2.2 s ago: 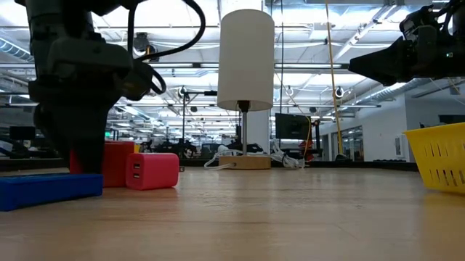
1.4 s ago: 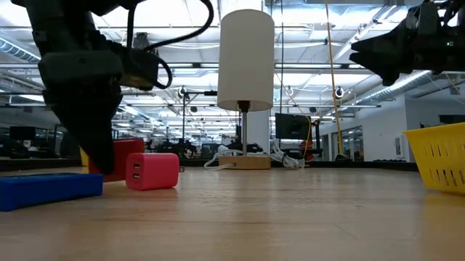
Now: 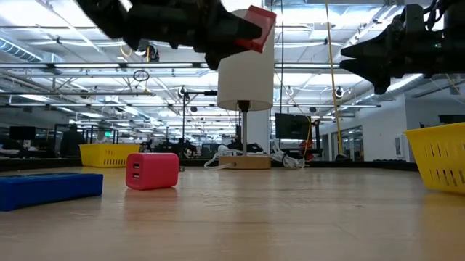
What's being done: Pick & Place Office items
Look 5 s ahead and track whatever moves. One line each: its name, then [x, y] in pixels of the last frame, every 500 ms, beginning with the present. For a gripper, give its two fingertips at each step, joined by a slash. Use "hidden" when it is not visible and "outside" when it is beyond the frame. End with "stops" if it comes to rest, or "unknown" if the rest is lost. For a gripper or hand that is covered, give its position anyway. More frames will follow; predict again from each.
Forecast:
red rectangular box: [256, 29] [251, 36] [251, 37] [251, 36] [251, 36] [253, 35] [267, 29] [290, 27] [296, 31] [325, 25] [368, 15]
robot's left gripper: [260, 39]/[260, 30] [255, 46]/[255, 37] [256, 48]/[257, 39] [256, 48]/[257, 39] [256, 47]/[257, 37] [256, 48]/[257, 38] [234, 62]/[235, 40] [163, 82]/[159, 61] [133, 83]/[130, 68] [116, 68]/[106, 48] [117, 75]/[108, 57]
robot's right gripper: [345, 62]/[344, 70] [331, 51]/[327, 60] [290, 35]/[287, 42] [256, 22]/[254, 38] [247, 21]/[247, 33] [247, 25]/[247, 32] [262, 17]/[261, 24] [285, 13]/[283, 21] [288, 17]/[287, 24] [298, 26]/[296, 34] outside

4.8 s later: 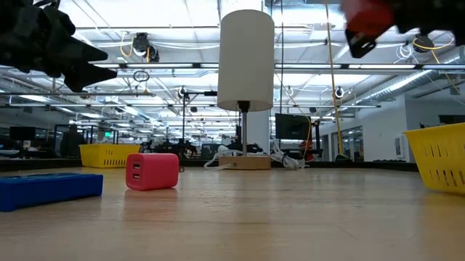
robot's left gripper: [117, 75]/[108, 57] [118, 75]/[108, 57] [117, 74]/[108, 57] [118, 74]/[108, 56] [117, 74]/[108, 56] [117, 74]/[108, 56] [117, 74]/[108, 56] [118, 74]/[108, 56] [117, 74]/[108, 56] [118, 74]/[108, 56] [119, 60]/[109, 37]
robot's right gripper: outside/[337, 3] outside outside outside outside outside outside outside [451, 18]/[428, 34] [324, 31]/[321, 34] [302, 39]/[296, 53]

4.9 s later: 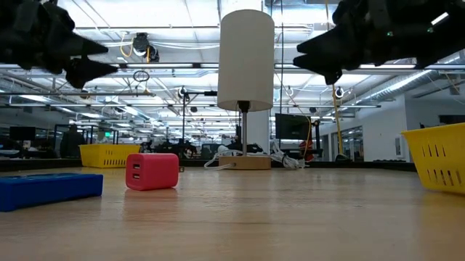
blue rectangular block: [45, 190] [45, 190] [45, 190] [45, 190] [56, 190] [72, 189] [74, 187] [76, 185] [76, 185] [74, 185] [68, 183]
robot's left gripper: [118, 70]/[109, 51] [122, 65]/[104, 31] [127, 92]/[119, 60] [130, 75]/[114, 36] outside [32, 214]/[52, 209] outside [43, 155]/[54, 156] [61, 181]/[94, 180] [22, 191]/[44, 202] [25, 195]/[31, 203]
robot's right gripper: [301, 44]/[297, 55] [311, 28]/[298, 49] [313, 22]/[301, 41] [314, 28]/[302, 46] stops

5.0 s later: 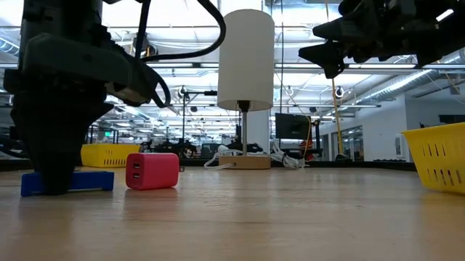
blue rectangular block: [68, 183] [81, 132] [123, 97] [164, 60] [203, 25] [235, 31] [249, 36] [248, 38] [248, 39] [248, 41] [219, 47]
robot's left gripper: [25, 195]/[31, 203] [62, 142]/[67, 140] [131, 43]/[139, 36] [171, 75]/[177, 64] [206, 38]/[206, 22] [247, 45]/[250, 32] [252, 48]/[257, 34] [252, 50]/[256, 36] [251, 52]/[255, 39] [251, 52]/[255, 40] [236, 45]/[239, 35]
robot's right gripper: [314, 27]/[302, 46] [314, 27]/[302, 46] [314, 27]/[302, 46] [305, 36]/[295, 53] [284, 25]/[275, 48] [245, 12]/[239, 40] [244, 14]/[238, 37] [244, 17]/[240, 32] [243, 20]/[240, 33] [243, 19]/[239, 34] outside/[265, 18]

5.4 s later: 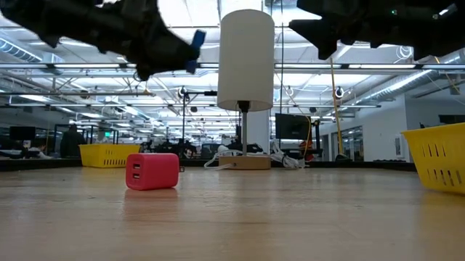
blue rectangular block: [195, 51] [149, 81] [127, 96] [110, 120] [106, 136] hidden hidden hidden hidden hidden hidden
robot's left gripper: [198, 63]/[200, 54] [146, 92]/[151, 86] [125, 101]/[134, 97] [106, 126]/[117, 123] [101, 142]/[114, 140] [103, 142]/[120, 140] [136, 119]/[146, 111] [163, 53]/[162, 37] [155, 43]/[142, 10] [155, 116]/[153, 95] [161, 97]/[167, 65]
robot's right gripper: [298, 1]/[290, 19] [299, 11]/[293, 26] [298, 14]/[293, 28] [297, 20]/[292, 33] [297, 20]/[292, 33] [297, 21]/[292, 34] [297, 21]/[292, 34] [303, 14]/[297, 29] [310, 6]/[302, 21] stops

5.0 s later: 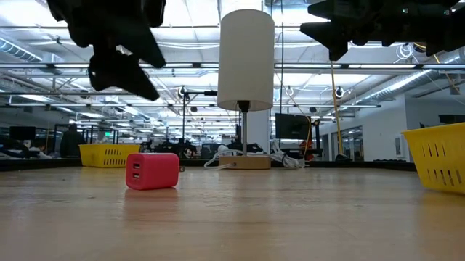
pink USB charger: [153, 171] [158, 170] [162, 170] [174, 147] [215, 38] [235, 35] [236, 35] [238, 33] [245, 31] [264, 28] [282, 18]
robot's left gripper: [161, 97]/[167, 65] [156, 152]/[169, 140] [153, 183]/[163, 180] [171, 172]/[176, 173] [220, 60]/[220, 34] [236, 52]/[236, 25] [241, 51]/[242, 24] [243, 55]/[245, 23] [184, 53]/[176, 9] [189, 6]/outside [134, 19]/[125, 4]
robot's right gripper: [310, 7]/[302, 23] [309, 8]/[302, 23] [309, 8]/[302, 23] [309, 11]/[303, 25] [321, 14]/[304, 25] [274, 36]/[257, 32] [250, 41]/[242, 30] [249, 40]/[244, 34] [250, 34]/[245, 33] [275, 30]/[267, 35] [291, 16]/[282, 23]

